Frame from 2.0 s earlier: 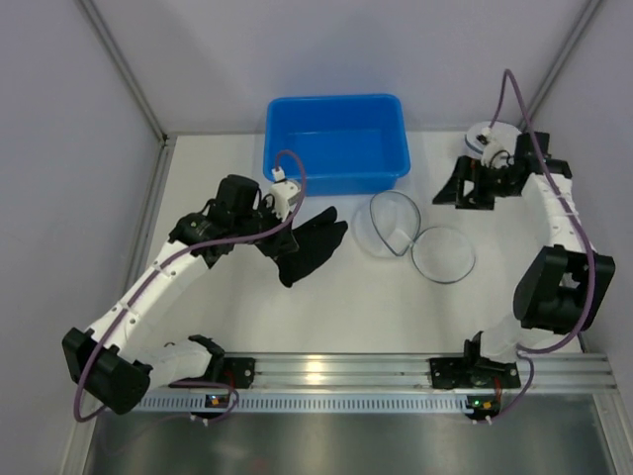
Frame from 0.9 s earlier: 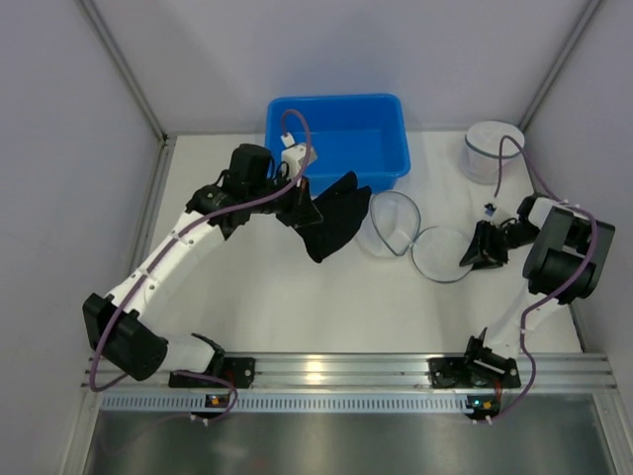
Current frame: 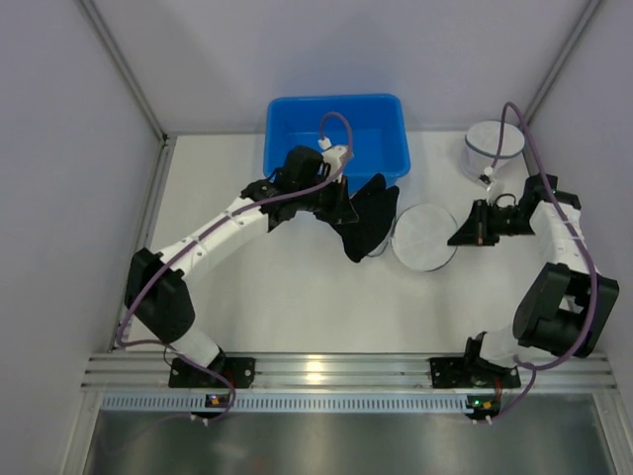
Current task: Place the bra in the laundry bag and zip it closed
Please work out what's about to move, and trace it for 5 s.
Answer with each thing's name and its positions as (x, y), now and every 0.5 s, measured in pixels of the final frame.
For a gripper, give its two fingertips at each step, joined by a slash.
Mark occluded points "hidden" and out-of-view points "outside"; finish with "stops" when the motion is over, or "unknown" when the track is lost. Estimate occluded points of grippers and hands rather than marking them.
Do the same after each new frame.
black bra: (366, 217) (365, 212) (359, 235) (315, 227) (318, 245) (328, 247) (329, 244) (334, 248) (334, 244) stops
white mesh laundry bag: (401, 233) (392, 235) (390, 236) (351, 244) (350, 243) (362, 244) (362, 243) (364, 242) (365, 241) (363, 238) (361, 237)
robot's left gripper: (355, 217)/(355, 217) (356, 213)/(356, 213) (351, 233)/(352, 233) (298, 220)/(298, 220) (310, 251)/(310, 251) (331, 258)/(341, 265) (323, 230)/(342, 244) (343, 256)/(343, 256) (339, 254)/(343, 257) (331, 216)/(353, 235) (380, 224)/(401, 252)
robot's right gripper: (448, 243)/(448, 243) (438, 247)/(438, 247) (437, 241)/(437, 241) (396, 254)/(396, 254) (406, 237)/(406, 237) (414, 244)/(414, 244) (414, 244)/(414, 244) (414, 241)/(414, 241) (415, 238)/(415, 239) (411, 236)/(411, 236) (401, 234)/(401, 234)

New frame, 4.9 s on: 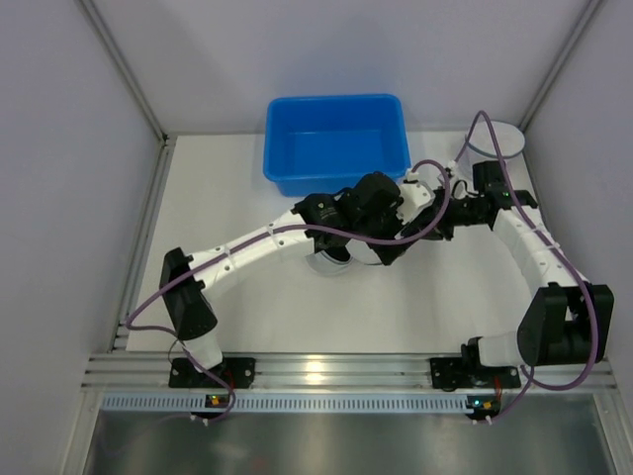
black bra: (334, 241) (335, 236) (333, 244) (315, 247) (313, 249) (312, 250) (312, 251) (312, 250) hidden hidden hidden
white mesh laundry bag: (361, 237) (361, 236) (344, 236) (318, 231) (318, 231) (317, 233) (315, 237) (313, 240) (308, 240) (302, 238) (296, 233)
robot's left gripper: (381, 222)/(402, 251) (379, 239)/(398, 265) (370, 242)/(370, 242) (332, 223)/(332, 223) (325, 223)/(325, 223) (310, 222)/(310, 222) (304, 228)/(304, 228) (305, 232)/(305, 232) (266, 202)/(277, 204) (280, 253)/(291, 261) (282, 264)/(295, 267)
robot's right gripper: (401, 234)/(402, 234) (399, 230)/(399, 230) (392, 215)/(405, 231) (402, 201)/(416, 207) (377, 227)/(387, 236) (341, 234)/(346, 242) (331, 236)/(333, 243) (329, 242)/(329, 242) (323, 239)/(323, 239) (299, 231)/(299, 231) (289, 226)/(289, 226)

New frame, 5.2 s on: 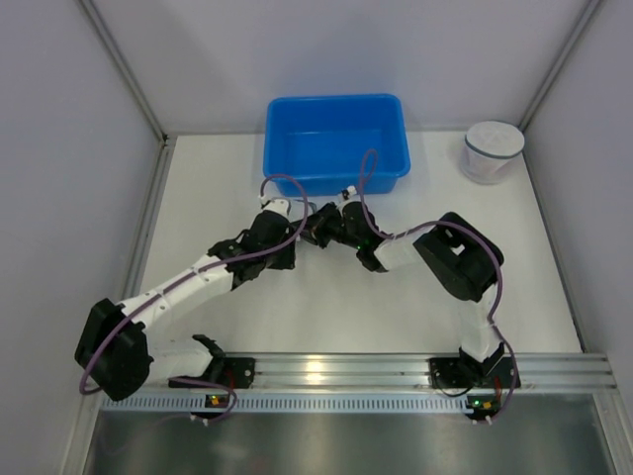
robot's left gripper: (280, 255)/(294, 257) (276, 245)/(291, 245) (281, 244)/(282, 244) (281, 248)/(282, 248) (282, 250)/(283, 251) (288, 254)/(289, 254) (281, 251)/(294, 258) (281, 248)/(299, 254) (277, 237)/(295, 240) (283, 236)/(290, 237) (281, 238)/(284, 238)
robot's right gripper: (288, 227)/(288, 228) (284, 229)/(285, 230) (284, 229)/(285, 230) (287, 231)/(287, 232) (290, 233)/(290, 233) (294, 234)/(295, 235) (305, 223)/(305, 224) (294, 225)/(294, 226) (292, 223)/(292, 224) stops

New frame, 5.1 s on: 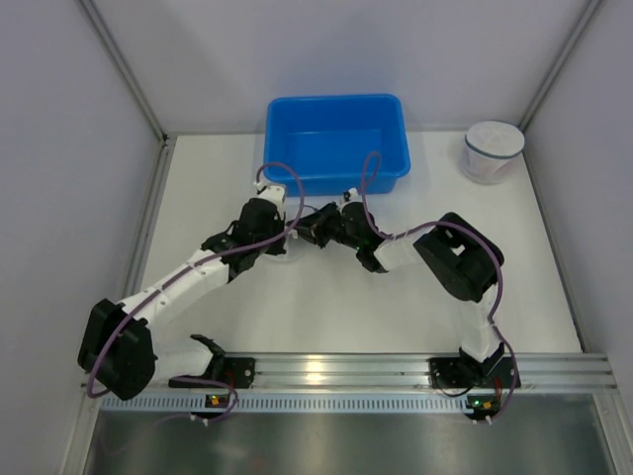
white mesh laundry bag: (292, 234) (288, 241) (287, 242) (288, 238) (289, 235) (290, 233) (292, 231) (294, 226) (299, 222) stops
robot's left gripper: (280, 238)/(283, 239) (282, 250)/(284, 251) (286, 259)/(288, 261) (296, 262)/(298, 263) (298, 257)/(300, 258) (296, 260)/(298, 261) (289, 262)/(291, 263) (299, 258)/(301, 259) (311, 257)/(312, 258) (303, 259)/(304, 260) (304, 261)/(307, 264)
robot's right gripper: (289, 224)/(289, 225) (286, 231)/(286, 232) (287, 230)/(288, 233) (302, 220)/(309, 229) (306, 233)/(313, 241) (299, 244)/(300, 245) (315, 235)/(316, 236) (319, 219)/(329, 231) (312, 241)/(313, 243) (317, 235)/(317, 235) (325, 224)/(325, 224)

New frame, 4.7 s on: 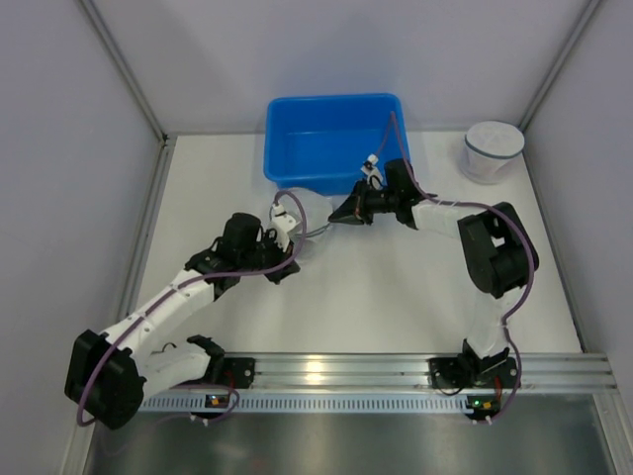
white mesh laundry bag: (302, 223) (302, 219) (303, 218) (303, 218) (302, 220) (300, 222) (297, 228) (300, 230) (305, 232) (310, 228) (317, 218)
robot's left gripper: (299, 269)/(299, 269) (308, 256)/(314, 261) (305, 250)/(317, 254) (298, 245)/(311, 246) (309, 245)/(315, 245) (306, 247)/(309, 247) (308, 250)/(310, 250) (310, 248)/(311, 247) (309, 252)/(310, 252) stops
robot's right gripper: (329, 220)/(329, 220) (321, 238)/(321, 238) (312, 234)/(312, 234) (310, 237)/(310, 237) (310, 242)/(310, 242) (311, 240)/(311, 241) (312, 229)/(318, 242) (304, 237)/(316, 257) (307, 244)/(308, 244) (307, 242)/(307, 243) (314, 230)/(315, 230)

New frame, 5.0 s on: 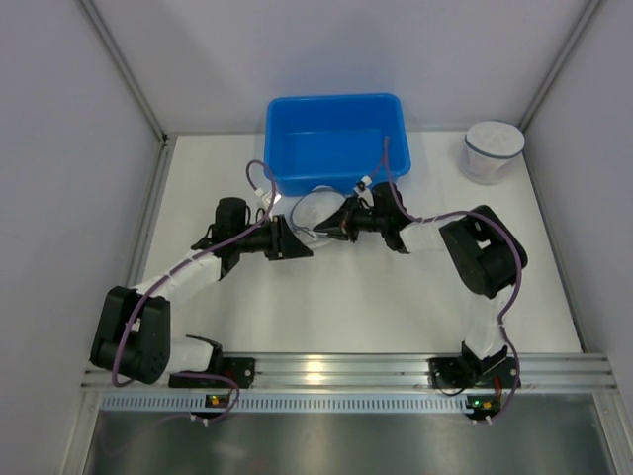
robot's left gripper: (308, 253)/(312, 252) (308, 245)/(314, 243) (298, 227)/(305, 238) (302, 263)/(312, 265) (307, 259)/(317, 257) (310, 251)/(311, 251) (300, 259)/(306, 257) (306, 237)/(317, 244) (305, 243)/(316, 250) (308, 243)/(308, 243) (299, 244)/(299, 244)

